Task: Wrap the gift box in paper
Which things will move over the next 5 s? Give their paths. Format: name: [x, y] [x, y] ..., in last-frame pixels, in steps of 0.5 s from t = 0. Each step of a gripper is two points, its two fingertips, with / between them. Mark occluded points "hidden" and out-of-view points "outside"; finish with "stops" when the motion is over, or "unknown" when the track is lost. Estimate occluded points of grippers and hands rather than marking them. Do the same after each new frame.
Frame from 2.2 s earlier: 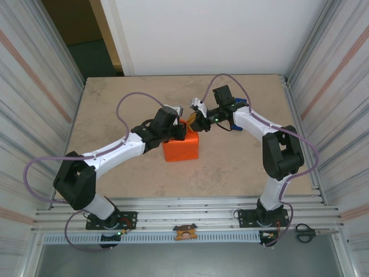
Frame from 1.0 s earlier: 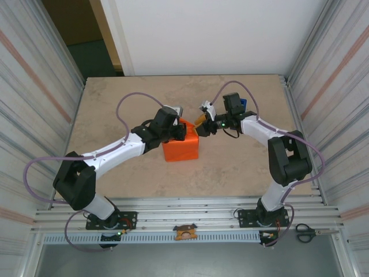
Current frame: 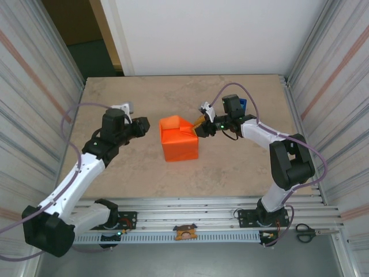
robot's left gripper: [142, 122]/[148, 121] [153, 132]/[159, 130] [157, 136]/[163, 133] [158, 134]/[165, 131] [159, 133]/[166, 130] [161, 134]/[169, 132] stops
robot's right gripper: [191, 130]/[194, 124] [191, 130]/[194, 125] [191, 130]/[194, 125] [192, 131]/[194, 125] [192, 131]/[194, 125] [192, 131]/[194, 125] [190, 131]/[193, 125] [182, 133]/[184, 125] [175, 134]/[180, 124] [173, 130]/[179, 121] [173, 130]/[179, 122]

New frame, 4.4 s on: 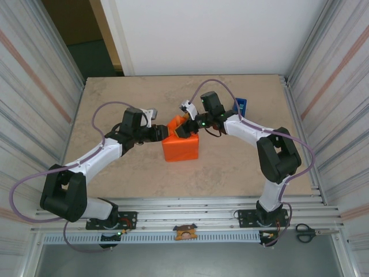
robot's left gripper: [163, 133]/[169, 132] [163, 133]/[169, 132] [160, 126]/[166, 127] [166, 118]/[168, 124] [169, 121]/[170, 127] [170, 123]/[170, 126] [170, 124]/[170, 125] [174, 122]/[174, 122] [175, 117]/[175, 120] [177, 116]/[177, 118] [163, 113]/[168, 118]

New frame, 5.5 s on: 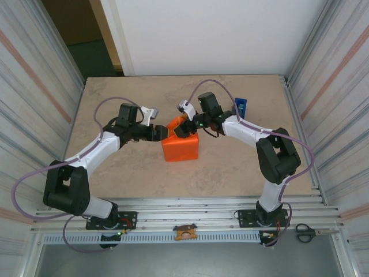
robot's right gripper: [173, 130]/[178, 121] [173, 131]/[179, 122] [174, 124]/[177, 118] [174, 126]/[175, 122] [176, 132]/[177, 128] [177, 134]/[177, 129] [177, 137]/[178, 131] [178, 141]/[178, 133] [180, 129]/[186, 119] [192, 124]/[207, 130] [185, 136]/[201, 141]

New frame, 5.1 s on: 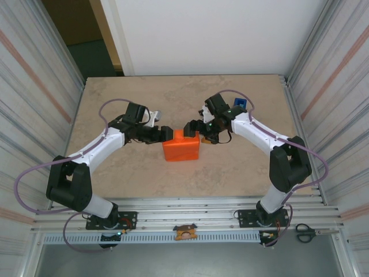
robot's right gripper: [185, 136]/[201, 141] [186, 137]/[198, 140] [185, 137]/[198, 141] [191, 122]/[207, 126] [193, 128]/[209, 131] [187, 135]/[203, 137] [186, 139]/[202, 141] [186, 140]/[203, 141] [186, 138]/[203, 140] [234, 103]/[245, 112] [242, 112]/[244, 116]

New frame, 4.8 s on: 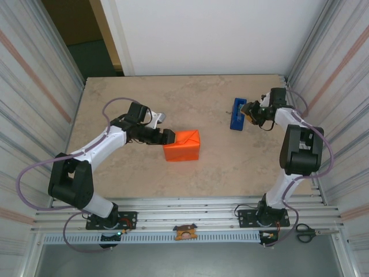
piece of clear tape: [239, 112] [239, 112] [239, 112] [240, 111] [240, 109] [239, 118] [238, 128] [235, 134] [231, 129] [226, 124] [215, 120]
robot's right gripper: [241, 110]/[245, 116] [241, 112]/[243, 116] [240, 114]/[241, 116] [240, 115]/[240, 116] [240, 110]/[240, 110] [239, 122]/[239, 122] [238, 132]/[238, 132] [237, 136]/[237, 136] [241, 133]/[241, 133] [242, 134]/[242, 135] [214, 117]/[214, 117]

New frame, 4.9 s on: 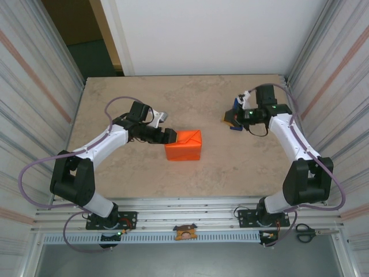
piece of clear tape: [222, 119] [187, 121] [185, 140] stops
robot's left gripper: [167, 140]/[177, 140] [167, 140]/[178, 140] [168, 140]/[178, 140] [168, 140]/[179, 141] [169, 140]/[179, 141] [169, 140]/[179, 141] [169, 140]/[180, 141] [169, 139]/[180, 140] [173, 130]/[173, 130] [190, 131]/[190, 131] [189, 135]/[189, 135]
robot's right gripper: [221, 120]/[222, 120] [188, 120]/[188, 120] [185, 141]/[185, 141] [186, 141]/[186, 141] [185, 142]/[185, 143] stops

